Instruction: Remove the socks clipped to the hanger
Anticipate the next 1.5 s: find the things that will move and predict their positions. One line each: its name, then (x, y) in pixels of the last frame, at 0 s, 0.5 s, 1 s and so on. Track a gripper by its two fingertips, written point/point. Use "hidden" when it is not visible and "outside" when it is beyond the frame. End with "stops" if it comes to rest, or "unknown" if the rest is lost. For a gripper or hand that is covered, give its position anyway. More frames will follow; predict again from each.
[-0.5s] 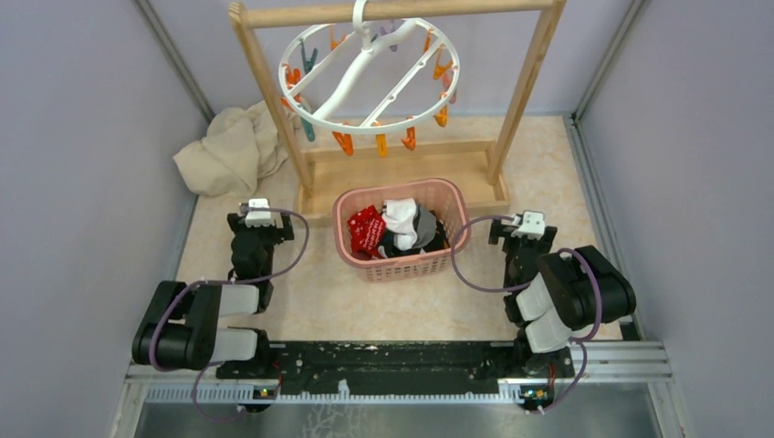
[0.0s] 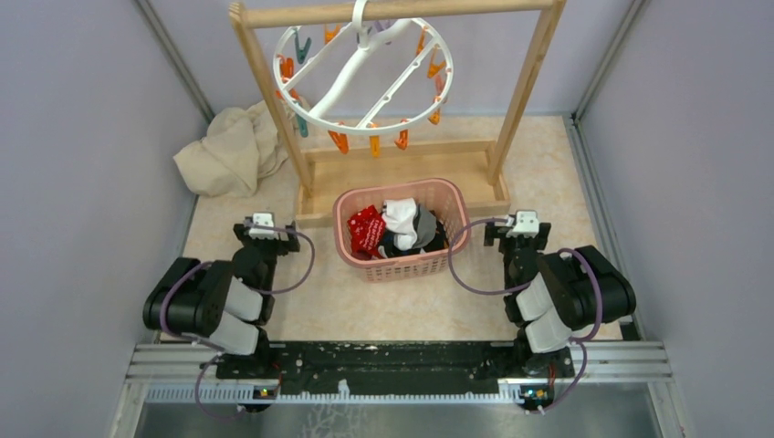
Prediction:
robot's left gripper: (260, 220)/(293, 221) (262, 200)/(294, 201) (266, 206)/(297, 208) (266, 206)/(297, 208)

